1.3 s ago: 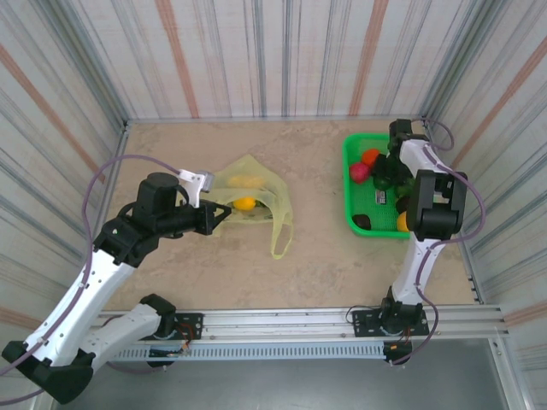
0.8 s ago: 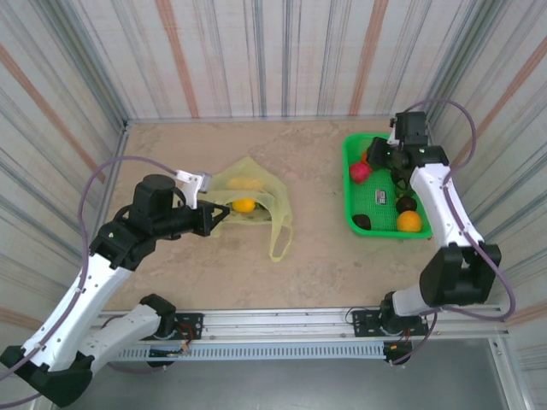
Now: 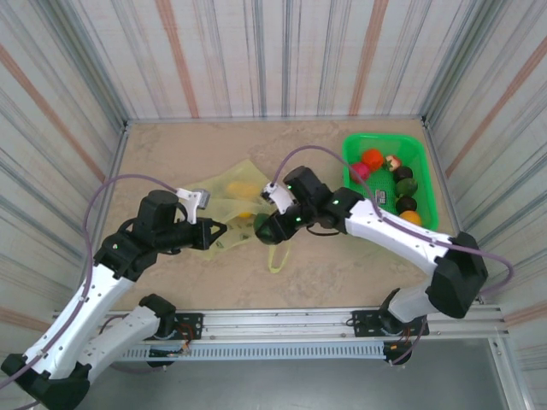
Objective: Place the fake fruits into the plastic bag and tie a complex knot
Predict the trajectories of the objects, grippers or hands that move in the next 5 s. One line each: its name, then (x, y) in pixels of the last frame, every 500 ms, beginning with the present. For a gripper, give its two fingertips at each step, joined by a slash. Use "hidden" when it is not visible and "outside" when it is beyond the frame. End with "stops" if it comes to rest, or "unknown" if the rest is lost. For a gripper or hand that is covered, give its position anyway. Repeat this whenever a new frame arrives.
yellow plastic bag: (234, 209) (230, 206) (226, 204) (222, 201) (226, 199) (229, 197) (232, 195) (249, 170) (246, 164) (247, 172) (247, 183)
green avocado: (266, 228) (250, 222) (233, 217) (217, 211) (216, 211) (216, 209) (216, 207) (237, 204) (227, 204) (223, 204) (226, 211)
yellow lemon: (244, 213) (242, 213) (240, 214) (238, 214) (238, 214) (238, 211) (238, 208) (260, 199) (256, 195) (246, 193) (241, 194)
long yellow fruit: (244, 190) (241, 188) (239, 187) (237, 185) (237, 185) (239, 185) (241, 184) (280, 189) (276, 192) stops
dark mangosteen: hidden hidden hidden hidden hidden hidden (256, 202) hidden hidden hidden (257, 185)
robot's left gripper: (226, 229)/(226, 229) (222, 230)/(222, 230) (218, 229)/(218, 229) (214, 222)/(214, 222) (215, 221)/(215, 221) (214, 219)/(214, 219) (211, 211)/(211, 211) (191, 134)/(191, 134) (187, 95)/(187, 95) (223, 149)/(223, 149) (225, 147)/(225, 147)
robot's right gripper: (258, 235)/(269, 225) (227, 231)/(239, 221) (204, 203)/(226, 194) (232, 214)/(244, 207) (260, 263)/(262, 245) (272, 272)/(265, 253) (257, 254)/(257, 251) (269, 106)/(269, 106) (287, 79)/(287, 79) (287, 152)/(297, 151) (300, 156)/(317, 153)

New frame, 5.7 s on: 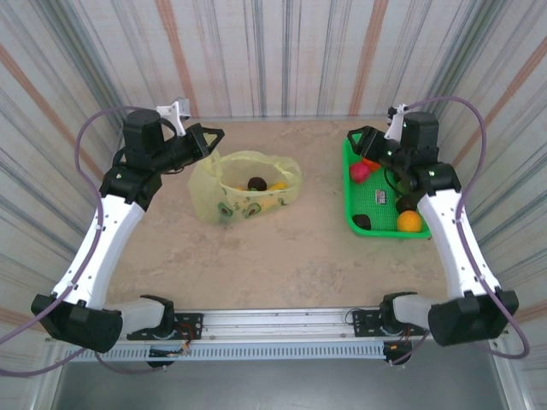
pinkish red apple: (359, 172) (359, 172) (358, 169) (362, 167) (354, 142) (262, 140) hidden hidden (240, 210) stops
robot's right gripper: (349, 135)/(367, 142) (357, 158)/(371, 175) (352, 158)/(364, 176) (358, 159)/(366, 173) (347, 134)/(358, 146) (250, 147)/(265, 142) (240, 177)/(258, 168) (234, 159)/(253, 153) (235, 173)/(253, 168) (251, 152)/(266, 147) (325, 129)/(338, 134)

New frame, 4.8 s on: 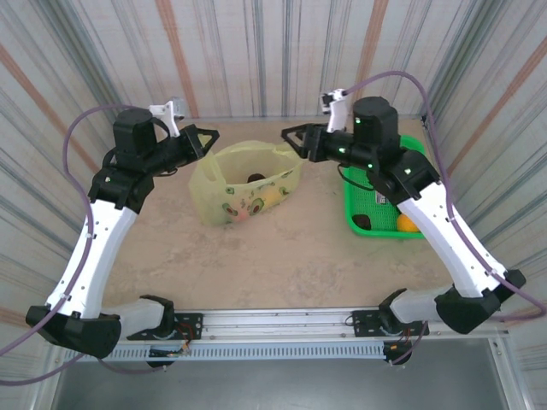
red-orange tangerine: hidden (373, 158) (373, 159) (373, 159) (366, 153) (349, 135) (274, 151) (246, 169) (233, 167) (227, 187) (227, 193)
robot's right gripper: (283, 134)/(296, 134) (361, 146)/(375, 157) (363, 149)/(387, 155) (361, 156)/(386, 159) (365, 157)/(384, 160) (360, 130)/(379, 136) (263, 143)/(279, 137) (239, 179)/(258, 169) (225, 168)/(245, 158) (237, 170)/(257, 162) (288, 136)/(306, 133)

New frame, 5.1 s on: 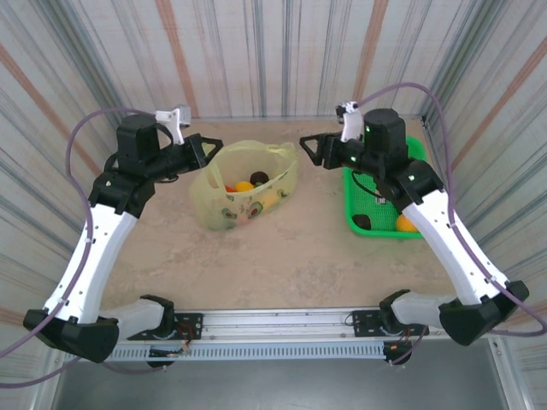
round orange: (409, 222) (409, 222) (409, 222) (409, 222) (403, 222) (397, 222) (392, 218) (387, 211) (353, 165) (270, 195) (247, 166)
robot's left gripper: (221, 145)/(221, 145) (225, 147)/(225, 147) (229, 148)/(229, 148) (232, 149)/(232, 149) (231, 149)/(231, 149) (231, 150)/(231, 150) (231, 150)/(231, 150) (231, 150)/(231, 150) (226, 150)/(226, 150) (220, 149)/(220, 149) (219, 150)/(219, 150)
robot's right gripper: (302, 141)/(320, 139) (374, 163)/(393, 174) (388, 188)/(413, 199) (393, 199)/(419, 208) (390, 211)/(415, 219) (383, 208)/(405, 215) (374, 219)/(399, 226) (375, 211)/(396, 218) (339, 154)/(361, 160) (258, 188)/(278, 184) (233, 156)/(255, 157)

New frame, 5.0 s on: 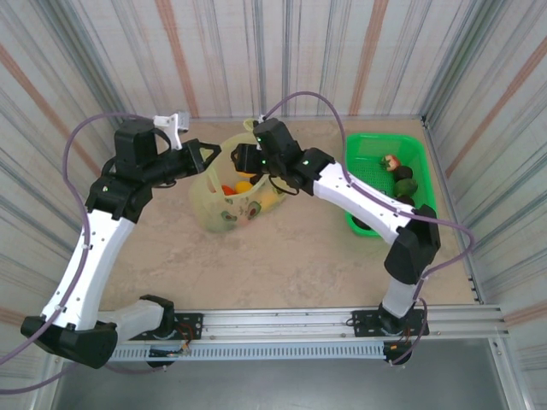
round orange: (247, 166) (258, 172) (265, 176) stops
dark mangosteen: (403, 205) hidden hidden hidden (403, 205) (403, 205) (402, 205) (395, 207) (390, 212) stops
robot's right gripper: (233, 156)/(255, 157) (238, 157)/(262, 156) (259, 157)/(268, 155) (330, 159)/(338, 160) (378, 185)/(398, 197) (390, 192)/(415, 204) (388, 191)/(412, 201) (384, 197)/(404, 205) (386, 200)/(400, 207) (388, 181)/(401, 189) (379, 191)/(406, 204)

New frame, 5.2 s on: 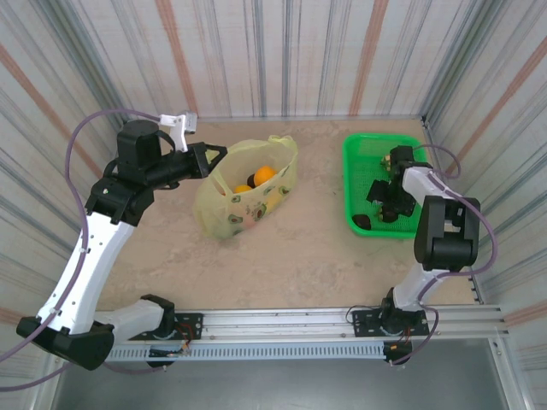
dark mangosteen: (389, 214) (385, 210) (361, 197) (295, 178) (250, 169) hidden hidden hidden hidden hidden hidden
green plastic basket: (389, 185) (389, 185) (389, 185) (389, 185) (389, 185) (389, 185) (389, 185) (389, 185) (389, 185) (389, 176) (388, 149)
dark wrinkled fruit: (362, 222) (362, 222) (362, 222) (362, 222) (362, 222) (362, 222) (362, 222) hidden hidden (362, 211) (365, 179)
red and cream strawberry: (391, 162) (391, 162) (391, 162) (391, 162) (391, 162) (391, 162) (391, 162) (391, 162) (391, 162) (390, 154) (387, 128)
dark round plum: hidden hidden hidden (403, 174) (403, 174) (403, 174) (403, 174) (403, 174) (403, 174) (402, 166) (400, 140)
robot's right gripper: (373, 201)/(399, 211) (377, 209)/(394, 216) (368, 182)/(385, 188) (276, 184)/(291, 177) (233, 158)/(250, 154) (239, 159)/(253, 155) (270, 185)/(277, 180) (303, 204)/(305, 203) (343, 238)/(343, 238) (387, 242)/(388, 242) (398, 191)/(401, 195)

